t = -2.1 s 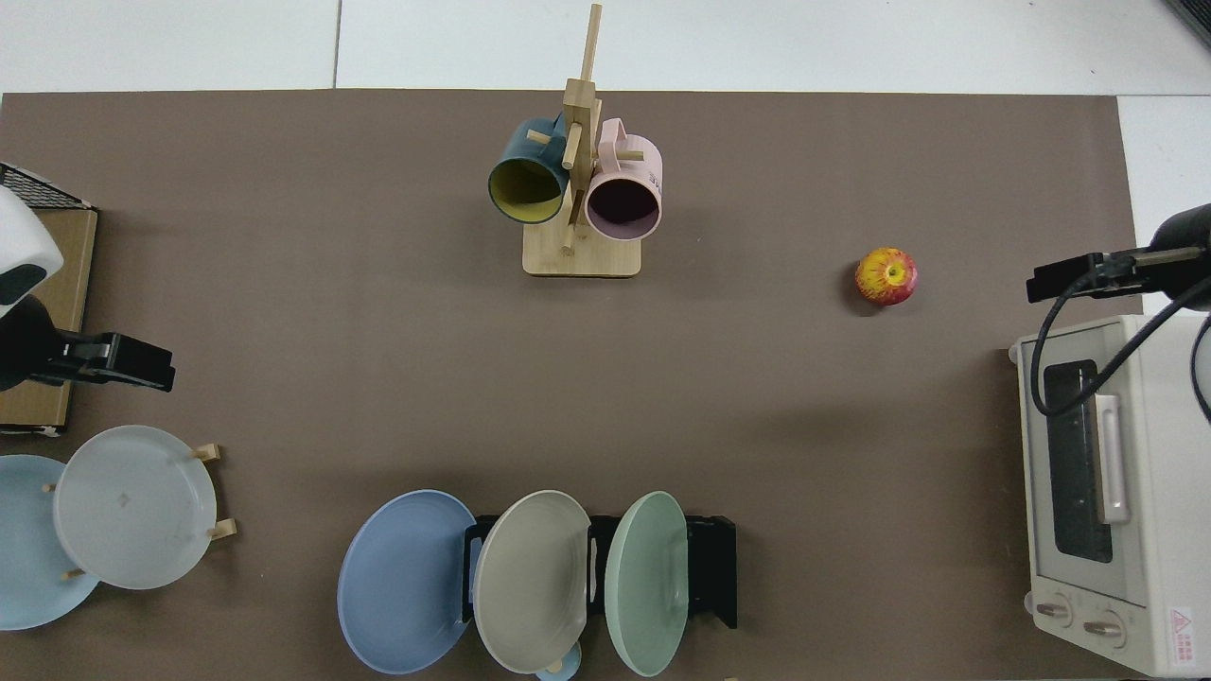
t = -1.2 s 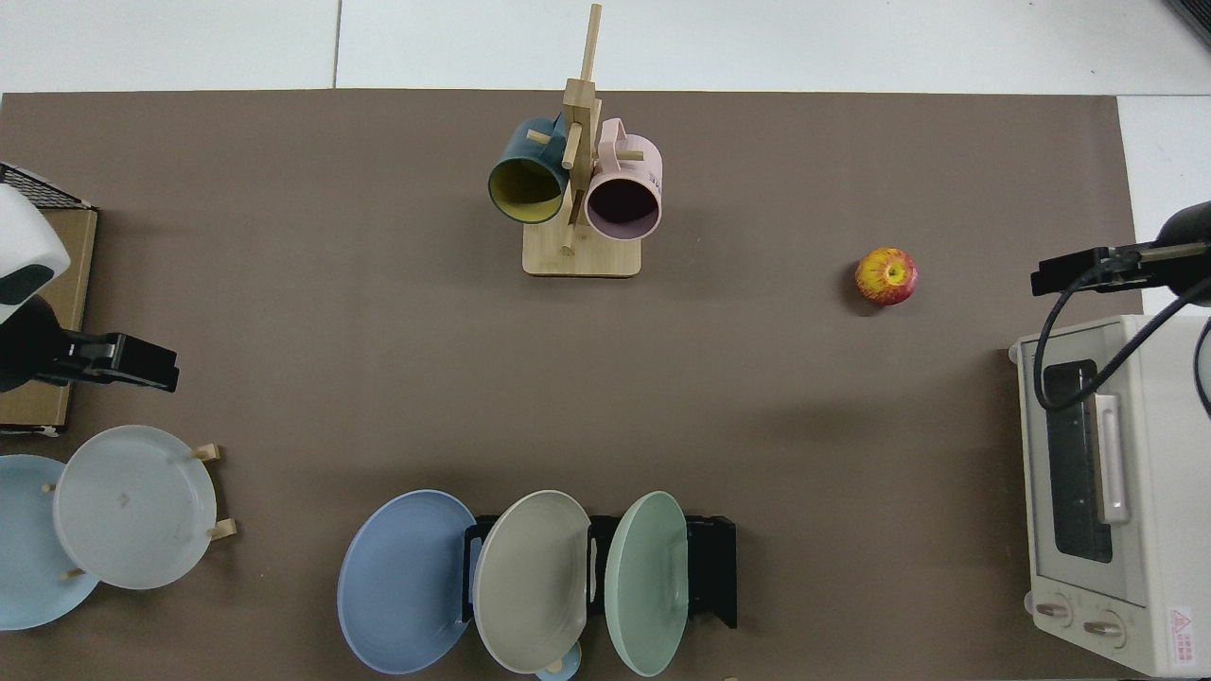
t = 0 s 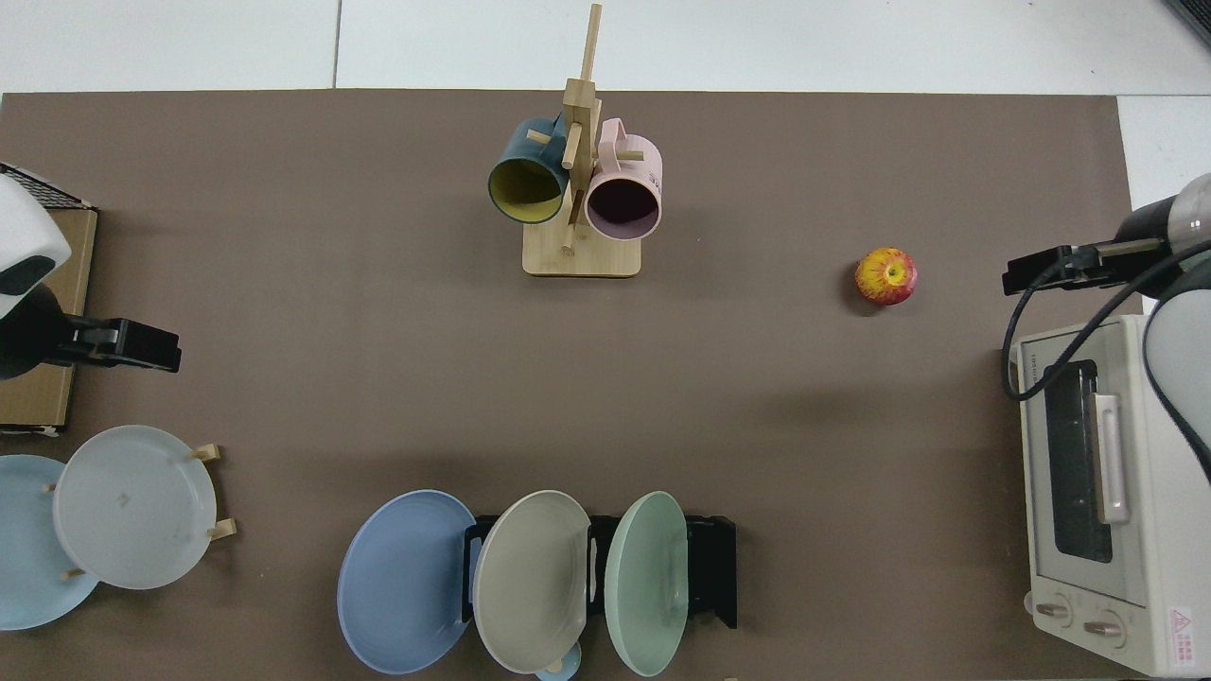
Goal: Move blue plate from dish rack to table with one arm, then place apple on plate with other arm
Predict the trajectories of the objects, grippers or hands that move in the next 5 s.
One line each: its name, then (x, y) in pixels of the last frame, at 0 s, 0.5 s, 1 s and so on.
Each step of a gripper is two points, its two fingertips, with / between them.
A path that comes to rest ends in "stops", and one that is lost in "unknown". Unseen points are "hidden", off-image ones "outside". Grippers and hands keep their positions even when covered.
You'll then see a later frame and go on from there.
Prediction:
blue plate: (409, 581) (409, 581) (409, 581) (409, 581) (410, 581) (417, 582) (374, 538) (346, 450) (400, 385) (487, 369) (557, 366)
red-yellow apple: (885, 276) (885, 276) (885, 276) hidden hidden hidden (906, 261) (955, 268) (980, 297) (972, 330) (952, 359)
left gripper: (180, 339)/(178, 369) (269, 439)/(264, 467) (383, 557)/(379, 582) (400, 576)/(395, 601) (415, 583)/(411, 607) (414, 584)/(410, 605) (353, 543)/(350, 566) (309, 451)/(308, 472) (352, 377)/(352, 398) (434, 361)/(434, 381) (508, 359)/(508, 378)
right gripper: (1009, 263)/(1005, 291) (932, 228)/(937, 257) (875, 246)/(882, 293) (878, 248)/(886, 303) (880, 250)/(887, 302) (880, 249)/(888, 300) (900, 233)/(910, 289) (946, 235)/(958, 298) (971, 263)/(982, 330) (964, 296)/(973, 364) (946, 325)/(954, 393)

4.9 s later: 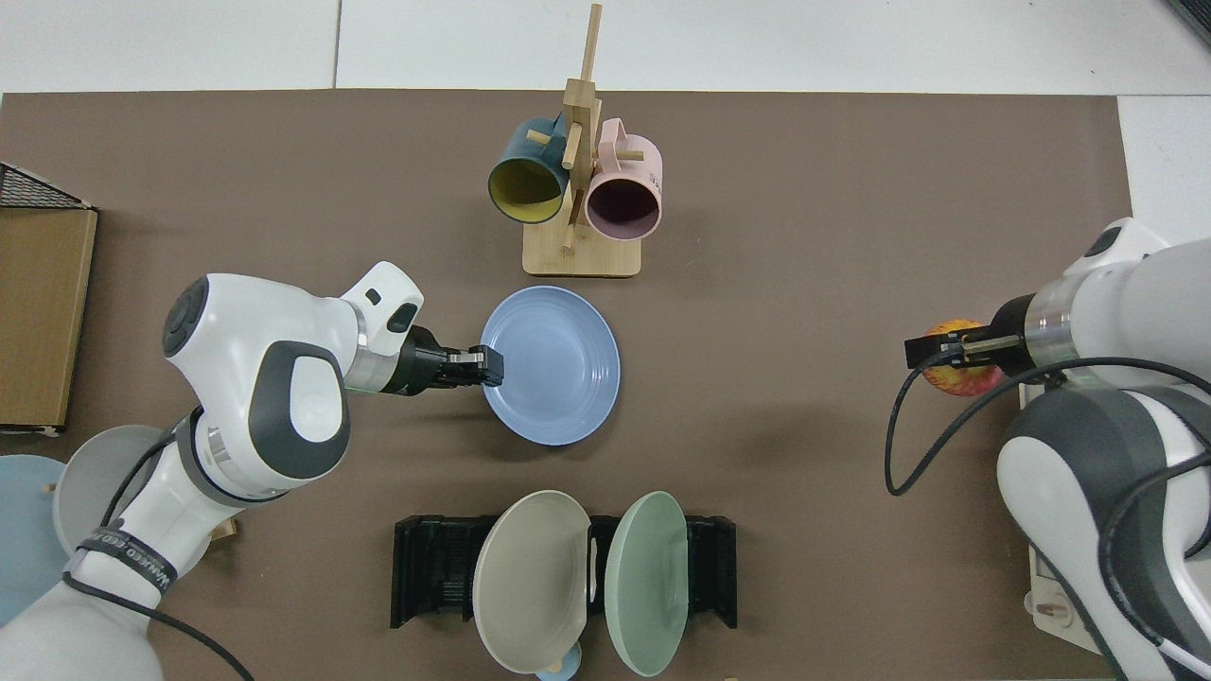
blue plate: (551, 365) (590, 369) stops
red-yellow apple: (961, 358) (896, 368) (827, 384) (803, 389) (651, 411) (609, 405) hidden hidden hidden hidden (590, 380)
left gripper: (501, 358)/(501, 376) (540, 366)/(540, 384) (517, 352)/(517, 373) (484, 352)/(482, 376) (296, 347)/(291, 378) (240, 308)/(236, 342) (227, 297)/(225, 331) (222, 299)/(220, 335) (207, 303)/(206, 339) (188, 326)/(188, 363) (184, 342)/(184, 380)
right gripper: (956, 323)/(963, 392) (892, 334)/(898, 402) (823, 350)/(827, 418) (801, 355)/(803, 424) (651, 380)/(648, 441) (609, 377)/(605, 434) (594, 359)/(590, 412) (590, 354)/(590, 407) (589, 345)/(589, 409) (601, 323)/(602, 384) (701, 272)/(707, 315)

